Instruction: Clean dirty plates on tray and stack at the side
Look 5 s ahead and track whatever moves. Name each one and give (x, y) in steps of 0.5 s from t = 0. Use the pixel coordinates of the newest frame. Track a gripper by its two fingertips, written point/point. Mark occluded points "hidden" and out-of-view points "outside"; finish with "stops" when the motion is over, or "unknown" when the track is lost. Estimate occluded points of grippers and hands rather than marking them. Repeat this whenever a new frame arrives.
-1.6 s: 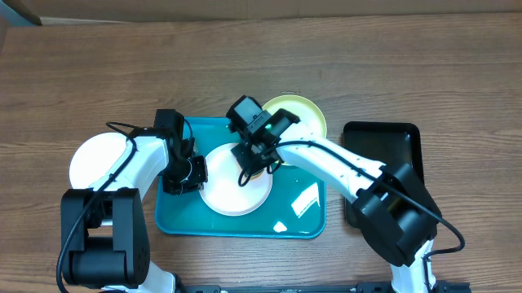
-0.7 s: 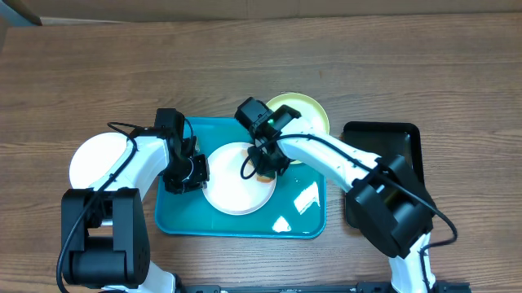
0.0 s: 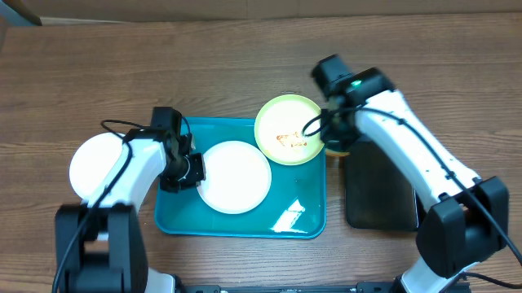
white plate: (234, 177) (219, 162) (205, 147) (217, 136) (218, 136) (191, 141) (148, 148) (109, 155) (103, 160) (106, 164) (107, 166)
green and yellow sponge: (336, 142) (366, 144) (396, 146) (391, 156) stops
robot's left gripper: (198, 184)/(198, 184) (173, 160)/(173, 160) (164, 153)/(164, 153) (187, 129)/(187, 129) (202, 126)/(202, 126) (182, 130)/(182, 130) (113, 156)/(113, 156) (71, 179)/(71, 179) (73, 198)/(79, 190) (89, 178)/(108, 149) (181, 110)/(216, 104)
robot's right gripper: (346, 140)/(346, 140) (375, 138)/(375, 138) (405, 153)/(406, 153) (399, 164)/(399, 164) stops

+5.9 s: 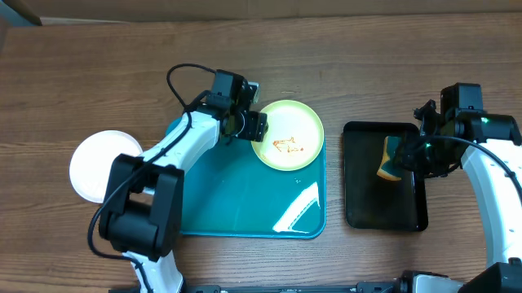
yellow-green plate: (287, 135) (281, 153) (275, 167) stops
green and yellow sponge: (391, 159) (390, 158) (387, 158) (378, 161) (368, 163) (368, 169) (374, 177) (348, 179) (301, 178) (266, 178) (277, 185)
robot's left gripper: (243, 124)/(266, 128) (249, 148)/(249, 148) (239, 174)/(239, 174) (237, 177)/(237, 177) stops
robot's right gripper: (399, 165)/(399, 165) (399, 165)/(399, 165) (396, 164)/(396, 164) (371, 172)/(371, 172) (367, 171)/(368, 171) (385, 156)/(385, 156) (381, 181)/(381, 181) (370, 149)/(370, 149) (296, 166)/(296, 166) (268, 178)/(269, 178) (280, 188)/(280, 188)

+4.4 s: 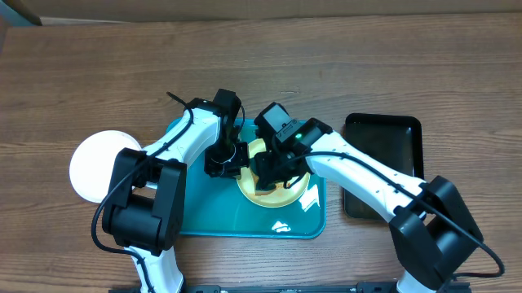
green and yellow sponge: (264, 177) (275, 184) (286, 169) (287, 162) (281, 170) (276, 177) (290, 148) (294, 156) (277, 175) (271, 180) (289, 165)
robot's right gripper: (270, 177)/(270, 177) (272, 187)/(272, 187) (300, 171)/(300, 171) (293, 144)/(293, 144) (296, 163)/(296, 163) (283, 180)/(283, 180) (304, 144)/(304, 144) (304, 163)/(304, 163) (295, 173)/(295, 173) (275, 194)/(275, 194) (301, 164)/(301, 164)

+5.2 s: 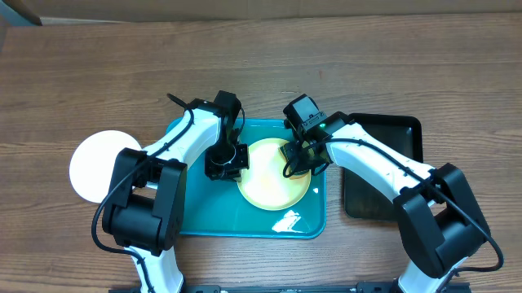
green and yellow sponge: (294, 160) (282, 169) (270, 178) (273, 178) (304, 161) (335, 133) (367, 159) (362, 173) (359, 166) (355, 177) (356, 179)
robot's right gripper: (303, 162)/(303, 162) (295, 170)/(295, 170) (265, 188)/(265, 188) (284, 176)/(284, 176) (309, 166)/(309, 166) (351, 135)/(351, 135) (378, 159)/(379, 159) (370, 178)/(370, 178) (367, 170)/(367, 170) (360, 183)/(360, 184) (360, 185)/(363, 186)

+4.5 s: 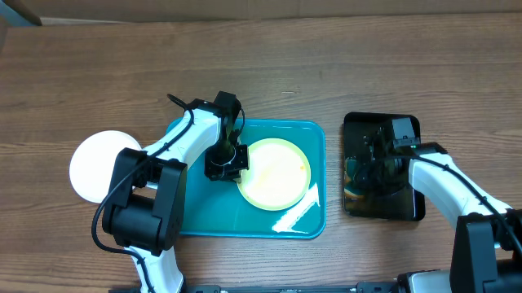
yellow-green plate: (274, 173) (274, 174) (267, 169) (244, 154) (221, 139) (233, 133) (238, 136) (234, 137) (206, 139) (156, 143) (114, 152)
robot's left gripper: (238, 182)/(238, 182) (238, 182)/(238, 182) (234, 180)/(234, 180) (212, 156)/(212, 156) (179, 143)/(180, 143) (205, 133)/(205, 133) (217, 130)/(217, 130) (216, 130)/(216, 130) (174, 138)/(175, 138) (115, 153)/(115, 153) (79, 174)/(79, 174)
robot's right gripper: (360, 184)/(360, 184) (360, 185)/(364, 186) (351, 169)/(386, 177) (359, 162)/(399, 170) (361, 166)/(402, 172) stops

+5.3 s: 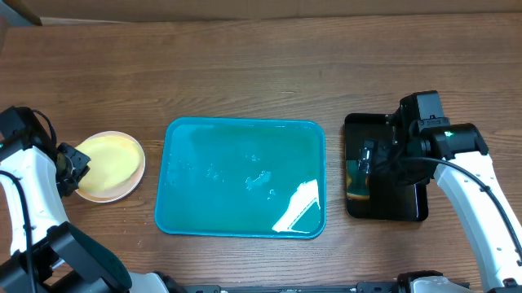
robot's left gripper: (74, 185)/(81, 175) (96, 174)/(115, 151) (153, 187)/(191, 170) (151, 201)/(191, 187) (137, 193)/(182, 183) stops
robot's right gripper: (361, 166)/(403, 172) (361, 161)/(402, 167) (357, 163)/(397, 167) (370, 175)/(412, 180) (385, 176)/(430, 180) (385, 176)/(430, 180) (399, 167)/(447, 170) (397, 158)/(443, 155) (377, 167)/(420, 164) stops

